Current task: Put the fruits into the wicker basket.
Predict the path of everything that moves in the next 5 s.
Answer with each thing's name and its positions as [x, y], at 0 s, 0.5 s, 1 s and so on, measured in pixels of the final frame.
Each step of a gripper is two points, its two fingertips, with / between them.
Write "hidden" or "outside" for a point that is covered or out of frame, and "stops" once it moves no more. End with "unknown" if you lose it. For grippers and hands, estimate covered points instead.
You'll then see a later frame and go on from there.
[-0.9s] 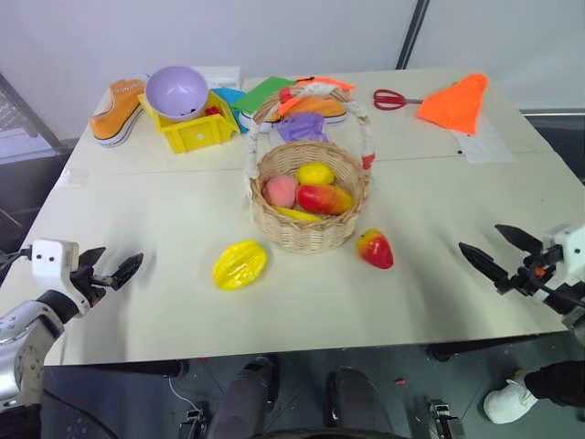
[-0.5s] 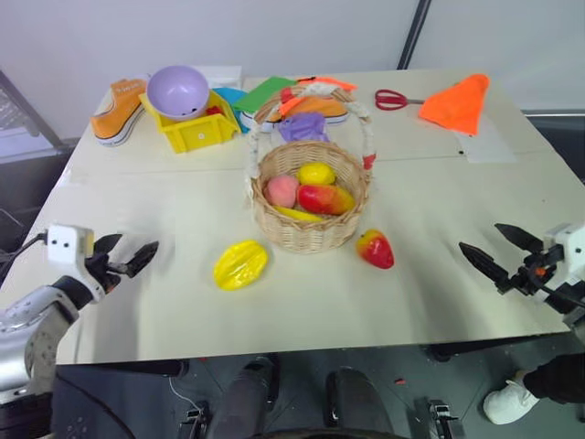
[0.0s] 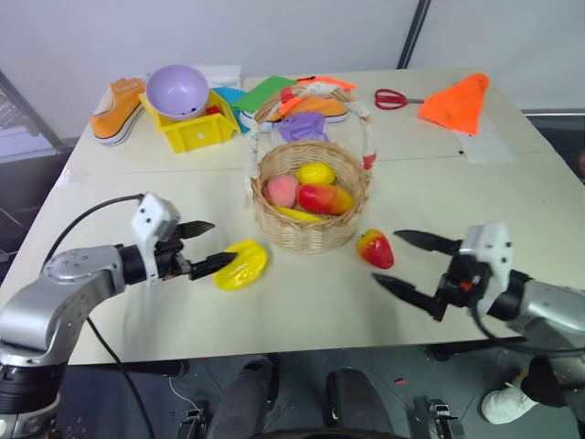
yellow starfruit: [240, 264] [243, 262] [241, 264] [242, 263] [243, 262] [252, 255] [277, 235] [303, 214] [313, 206] stops
red and yellow strawberry: [375, 249] [375, 249] [375, 249] [375, 249] [375, 249] [375, 249] [376, 249] [377, 250] [374, 243] [365, 228] [313, 180]
left gripper: [216, 225]/[239, 253] [241, 237]/[257, 270] [219, 218]/[231, 237] [210, 221]/[227, 245] [223, 239]/[245, 268] [243, 236]/[265, 263] [264, 209]/[285, 241] [285, 181]/[305, 218] [280, 195]/[296, 234] [259, 196]/[279, 235] [246, 185]/[270, 219]
right gripper: [392, 232]/[370, 273] [357, 239]/[339, 283] [355, 232]/[336, 276] [356, 226]/[336, 270] [353, 224]/[332, 268] [356, 224]/[334, 265] [370, 225]/[345, 262] [385, 226]/[356, 258] [389, 225]/[360, 253] [373, 212]/[346, 242] [322, 155]/[292, 187]

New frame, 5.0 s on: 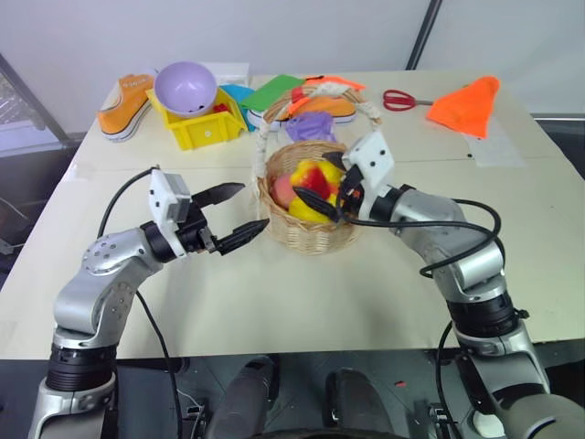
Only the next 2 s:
yellow starfruit: [313, 206] [313, 206] [312, 201] [426, 172] [449, 165]
red and yellow strawberry: [313, 180] [310, 179] [313, 174] [443, 150] [464, 145]
wicker basket: [310, 179] [310, 179] [317, 172] [446, 148] [471, 142]
pink peach: [284, 189] [284, 189] [290, 180] [416, 152] [441, 146]
yellow lemon: [318, 174] [318, 174] [326, 172] [457, 162] [484, 156]
red and orange mango: [328, 197] [328, 197] [332, 194] [448, 175] [472, 170]
left gripper: [246, 185]/[270, 219] [250, 193]/[275, 228] [267, 190]/[292, 227] [282, 189]/[307, 226] [243, 194]/[269, 222]
right gripper: [322, 155]/[292, 187] [382, 156]/[350, 190] [374, 151]/[362, 157] [504, 146]/[498, 150] [529, 183]/[497, 192]

